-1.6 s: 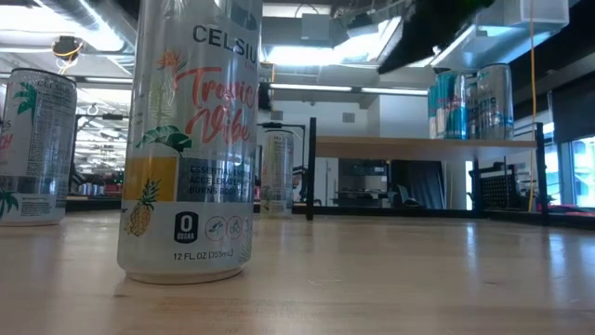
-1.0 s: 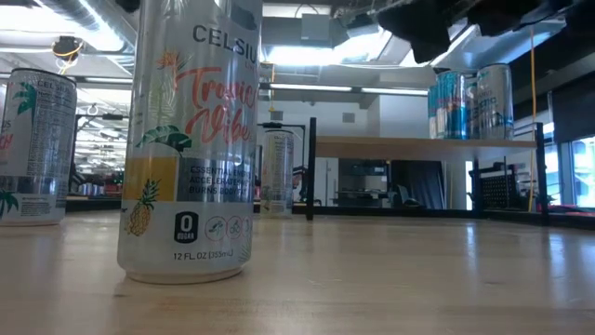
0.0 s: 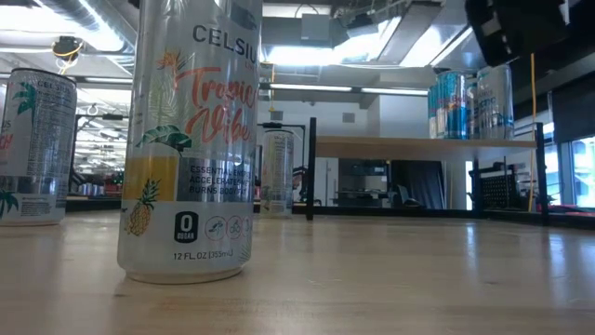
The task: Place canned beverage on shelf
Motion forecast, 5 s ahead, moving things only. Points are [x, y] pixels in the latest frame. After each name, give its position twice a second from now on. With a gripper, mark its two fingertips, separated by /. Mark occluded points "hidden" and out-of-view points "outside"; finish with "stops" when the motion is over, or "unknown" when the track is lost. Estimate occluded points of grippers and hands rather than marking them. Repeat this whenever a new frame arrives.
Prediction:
white Celsius Tropical Vibe can: [192, 136] [192, 136] [192, 136] [206, 134] [305, 60] [327, 93] [349, 125] [360, 143] [362, 151] stops
robot's left gripper: outside [242, 5]/outside [239, 61]/outside [260, 53]/outside outside [361, 61]/[352, 39] [377, 106]/[369, 88] [377, 101]/[368, 77] [288, 85]/[269, 49] [244, 131]/[216, 109] [239, 131]/[207, 107]
robot's right gripper: outside outside outside/[489, 5] outside/[483, 5] outside/[446, 18] [417, 86]/[407, 90] [415, 100]/[404, 106] [421, 99]/[406, 107] [393, 36]/[385, 60] [340, 50]/[343, 76] [358, 67]/[360, 93]

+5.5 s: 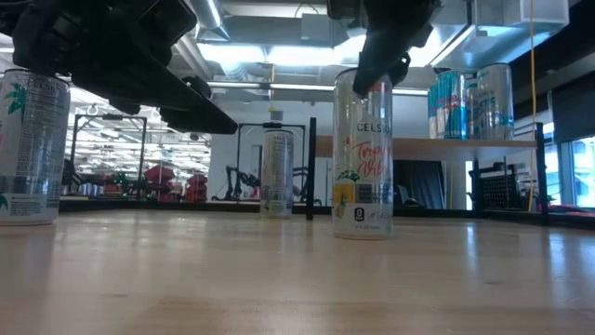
white Celsius Tropical Vibe can: [363, 154] [376, 130] [388, 106] [400, 83] [402, 96] [405, 107] stops
robot's left gripper: [239, 130]/[208, 106] [240, 129]/[208, 105] [240, 127]/[211, 97] [241, 126]/[210, 98] [242, 126]/[212, 100] [240, 130]/[209, 105] [241, 129]/[209, 105] [255, 120]/[238, 98] [248, 91]/[253, 84] [260, 118]/[268, 116] [275, 141]/[280, 134]
robot's right gripper: [358, 94]/[358, 115] [365, 89]/[362, 102] [389, 17]/[390, 28] [390, 60]/[393, 65] [393, 80]/[396, 84] [395, 90]/[398, 95] [397, 86]/[403, 93] outside/[347, 16] [339, 55]/[330, 76] [357, 110]/[346, 126] [346, 121]/[336, 133]

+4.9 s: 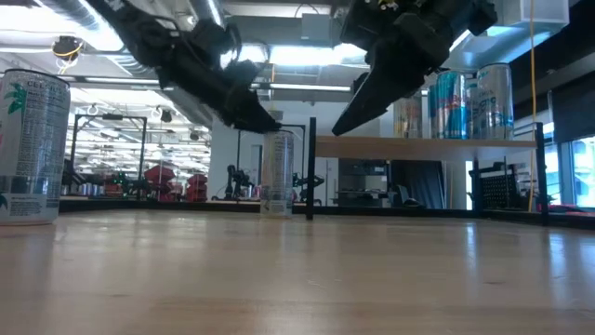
white Celsius Tropical Vibe can: [277, 174] [278, 170] [274, 148] [297, 142] [318, 142] [324, 140] [324, 140] [328, 140] [331, 139] stops
robot's left gripper: [272, 132]/[279, 127] [280, 148]/[285, 143] [281, 117]/[284, 110] [286, 102]/[299, 86] [308, 93]/[329, 61] [295, 45]/[305, 5] [282, 107]/[300, 94] [287, 102]/[300, 80] [277, 108]/[280, 84] [289, 105]/[307, 87] [289, 101]/[302, 77]
robot's right gripper: [346, 120]/[337, 133] [344, 121]/[335, 133] [357, 120]/[340, 130] [411, 124]/[384, 126] [423, 115]/[390, 121] [456, 74]/[396, 105] [459, 19]/[373, 78] [425, 64]/[370, 96] [435, 32]/[378, 76] [432, 54]/[362, 96] [435, 76]/[377, 105]

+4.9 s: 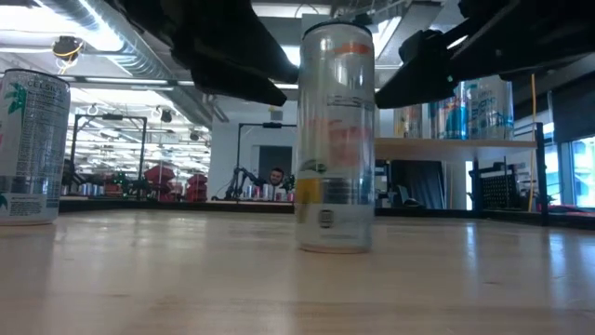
white Celsius Tropical Vibe can: [336, 138] [335, 139] [333, 137] [339, 123] [367, 96] [404, 69] [413, 99] [414, 100] [416, 100] stops
robot's left gripper: [289, 102]/[304, 80] [285, 105]/[298, 84] [284, 106]/[295, 86] [283, 106]/[294, 86] [262, 82]/[264, 57] [268, 95]/[270, 86] [271, 98]/[272, 94] [271, 98]/[273, 94] [271, 97]/[274, 93] [273, 95]/[275, 90] [216, 40]/[213, 24]
robot's right gripper: [438, 75]/[373, 106] outside/[366, 25] [351, 26]/[315, 64] [325, 66]/[311, 82] [362, 6]/[364, 14] [390, 42]/[398, 43] [396, 75]/[406, 75] [396, 80]/[407, 79] [394, 72]/[410, 69] outside/[369, 23] [345, 10]/[327, 37]

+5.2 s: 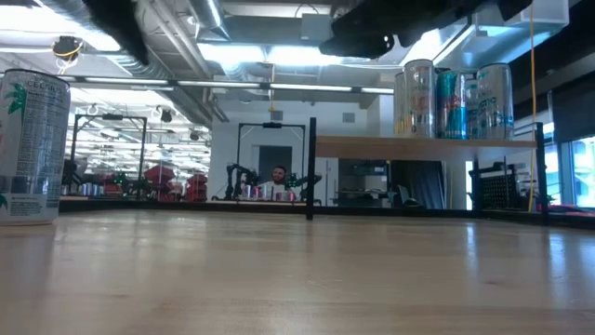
white Celsius Peach Vibe can: [30, 148] [30, 148] [27, 149] [25, 150] [37, 147] [121, 132] [204, 133] [220, 146] stops
robot's left gripper: [155, 65]/[153, 54] [80, 76]/[77, 68] [49, 88]/[42, 86] [36, 104]/[26, 103] [42, 122]/[33, 117] [98, 114]/[88, 96] [215, 105]/[211, 90] [230, 118]/[224, 104] [210, 59]/[203, 42] [199, 102]/[204, 96] [219, 103]/[223, 89]
robot's right gripper: [334, 29]/[322, 50] [333, 25]/[321, 47] [337, 23]/[322, 47] [335, 19]/[320, 43] [334, 20]/[320, 43] [357, 57]/[342, 68] [371, 77]/[355, 87] [371, 76]/[354, 86] [376, 65]/[351, 83] [322, 48]/[282, 75] [277, 35]/[249, 66]

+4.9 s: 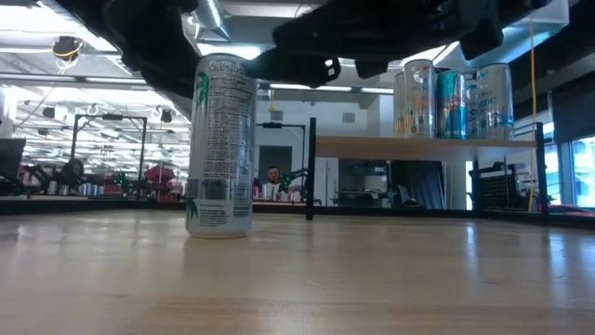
white Celsius Peach Vibe can: [222, 147] [228, 144] [231, 145] [234, 146] [235, 146] [247, 133] [305, 69] [344, 51] [361, 74] [366, 100] [367, 105]
robot's left gripper: [219, 103]/[223, 90] [223, 121]/[226, 112] [214, 120]/[210, 107] [206, 122]/[199, 109] [198, 136]/[190, 125] [199, 135]/[191, 122] [197, 134]/[188, 120] stops
robot's right gripper: [281, 40]/[252, 70] [260, 50]/[246, 78] [287, 96]/[272, 107] [281, 92]/[280, 100] [233, 41]/[245, 67] [221, 77]/[235, 95] [274, 2]/[275, 16] [351, 3]/[354, 10] [351, 50]/[354, 55] [350, 72]/[352, 77] [351, 79]/[354, 83]

